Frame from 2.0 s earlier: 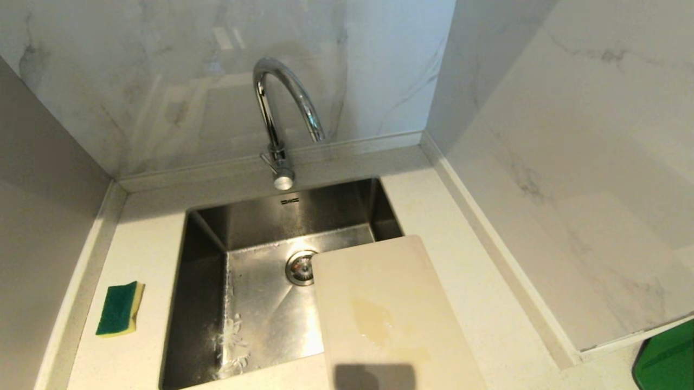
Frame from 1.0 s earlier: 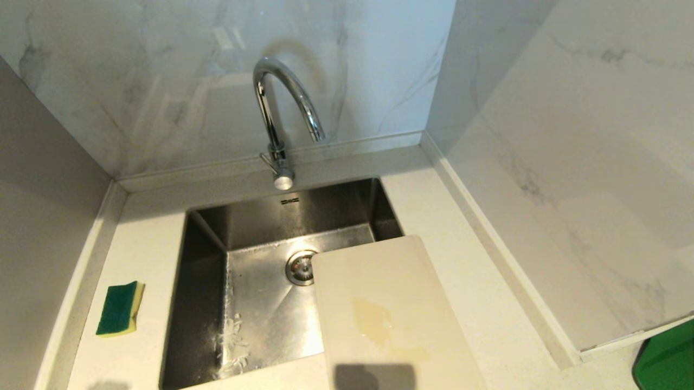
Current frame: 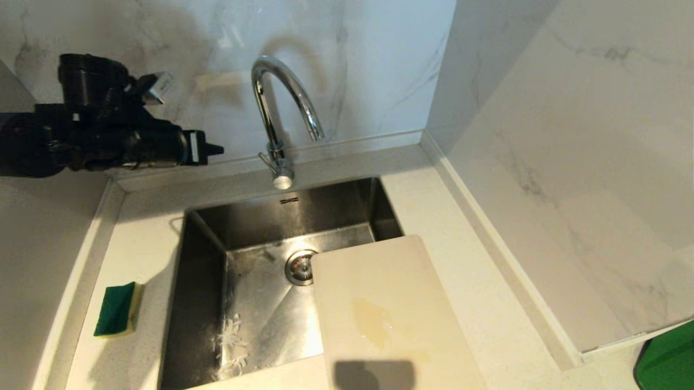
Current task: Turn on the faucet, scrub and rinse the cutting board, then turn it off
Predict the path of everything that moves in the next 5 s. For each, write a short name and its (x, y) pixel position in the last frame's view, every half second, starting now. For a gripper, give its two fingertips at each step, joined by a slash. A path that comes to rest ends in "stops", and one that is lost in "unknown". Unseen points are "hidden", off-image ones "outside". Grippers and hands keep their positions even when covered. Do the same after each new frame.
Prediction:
robot's left gripper: (221, 156)/(222, 156) (257, 162)/(257, 162) (261, 166)/(261, 166) (249, 155)/(250, 155) (249, 151)/(250, 151) (255, 152)/(256, 152) (263, 159)/(263, 159) (262, 184)/(263, 184) (241, 190)/(242, 190) (176, 232)/(177, 232) (127, 267)/(128, 268)

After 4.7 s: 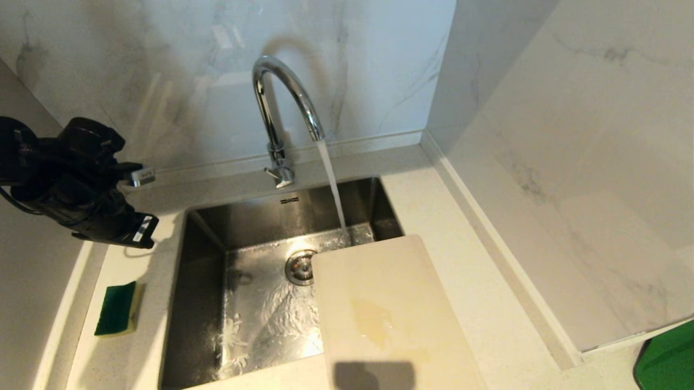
green and yellow sponge: (119, 309) (119, 309) (119, 309) (119, 309) (119, 309) (119, 309) (118, 309) (115, 302) (106, 279) (84, 245) (55, 238)
robot's left gripper: (151, 250)/(152, 250) (109, 282)/(110, 282) (81, 302)/(110, 302) (77, 321)/(125, 314) (83, 331)/(136, 319) (85, 335)/(140, 322) (105, 335)/(133, 328) (119, 332)/(120, 332) (115, 299)/(117, 299) (100, 264)/(101, 264) (70, 256)/(72, 256)

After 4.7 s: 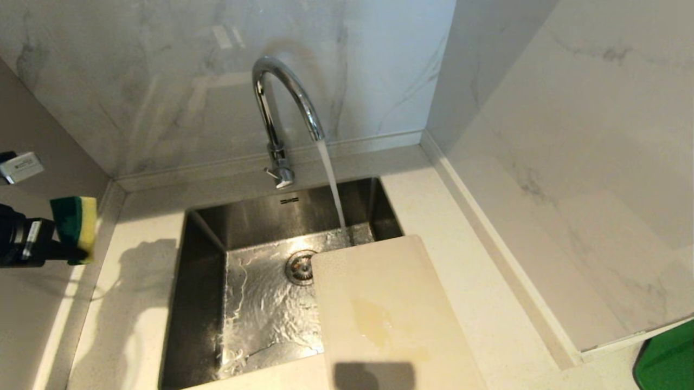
chrome faucet handle: (280, 177) (280, 177) (280, 177) (280, 177) (280, 177) (280, 177) (280, 177) (280, 177) (281, 176) (287, 154) (292, 137)
green and yellow sponge: (74, 230) (38, 245) (2, 260) (4, 321) (2, 376) hidden hidden hidden hidden hidden hidden
beige cutting board: (391, 331) (391, 331) (391, 331) (391, 331) (391, 331) (391, 331) (391, 331) (391, 331) (391, 331) (393, 301) (392, 271)
robot's left gripper: (87, 260)/(88, 260) (46, 253)/(48, 253) (4, 276)/(5, 276) (8, 336)/(9, 336) outside outside outside outside outside stops

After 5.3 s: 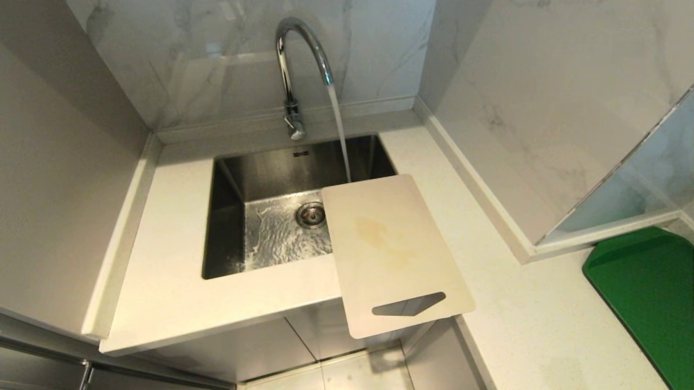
robot's right gripper: outside outside outside (573, 325)/(578, 335) (483, 320)/(516, 372) (432, 321)/(472, 379) (422, 335)/outside (415, 323)/(451, 380) (417, 308)/(447, 365) stops

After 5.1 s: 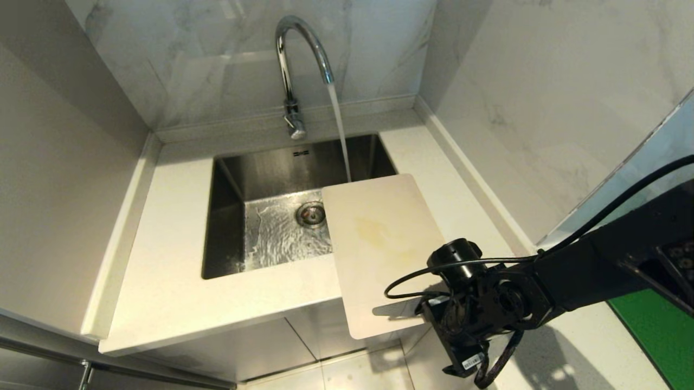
beige cutting board: (391, 256) (392, 257) (393, 259) (394, 260) (395, 266) (396, 271) (399, 275) (405, 274) (412, 266) (427, 251) (445, 228)
robot's right gripper: (420, 314)/(449, 368) (418, 318)/(449, 370) (416, 322)/(450, 372) (415, 325)/(450, 374) (422, 335)/(443, 364) (429, 343)/(436, 353) (439, 330)/(447, 339) (460, 310)/(467, 319) (471, 277)/(480, 285) (482, 266)/(492, 273) (489, 223)/(496, 228)

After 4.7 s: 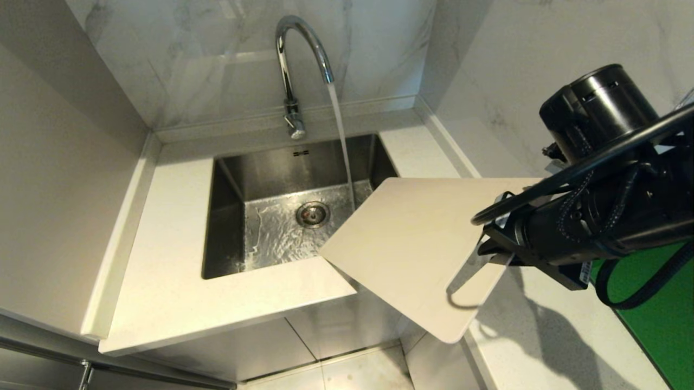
beige cutting board: (436, 245) (452, 212) (465, 191) (477, 171) (490, 158) (508, 167) (497, 168) (477, 164) (464, 161) (456, 158) (458, 159)
robot's right gripper: (485, 252)/(495, 258) (499, 206)/(506, 211) (504, 179)/(512, 182) (516, 116)/(524, 119) (529, 105)/(536, 106) (535, 99)/(541, 101) (525, 101)/(529, 104) (510, 95)/(513, 100) (504, 97)/(507, 101) stops

